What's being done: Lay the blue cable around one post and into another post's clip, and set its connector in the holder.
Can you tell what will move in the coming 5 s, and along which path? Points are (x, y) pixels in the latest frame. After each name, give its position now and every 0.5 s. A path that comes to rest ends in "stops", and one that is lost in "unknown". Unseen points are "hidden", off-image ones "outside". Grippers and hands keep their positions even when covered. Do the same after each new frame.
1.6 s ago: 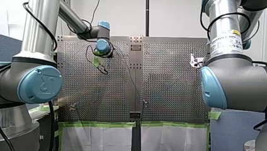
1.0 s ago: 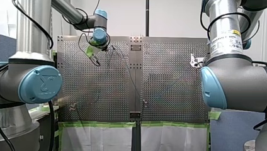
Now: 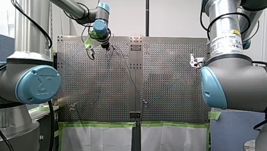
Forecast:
robot's left gripper: (106, 46) (109, 43) (109, 43) (109, 43) (109, 44) (108, 44) (108, 44) (108, 47) (109, 54) (108, 68) (106, 79)

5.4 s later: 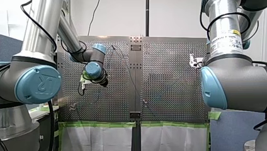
robot's left gripper: (106, 83) (105, 88) (101, 93) (100, 96) (106, 87) (106, 82) (106, 78) (106, 75) (105, 75) (104, 76) (103, 79)
robot's right gripper: (197, 64) (197, 64) (197, 64) (197, 64) (197, 64) (195, 64) (195, 64) (193, 64) (191, 66) stops

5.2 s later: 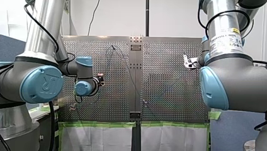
robot's left gripper: (102, 80) (101, 81) (102, 83) (104, 85) (103, 87) (102, 87) (102, 88) (101, 88) (102, 88) (101, 89) (98, 90)
robot's right gripper: (190, 66) (189, 64) (180, 61) (172, 66) (165, 73) (158, 75) (149, 80) (148, 81) (149, 86) (146, 87) (146, 88)

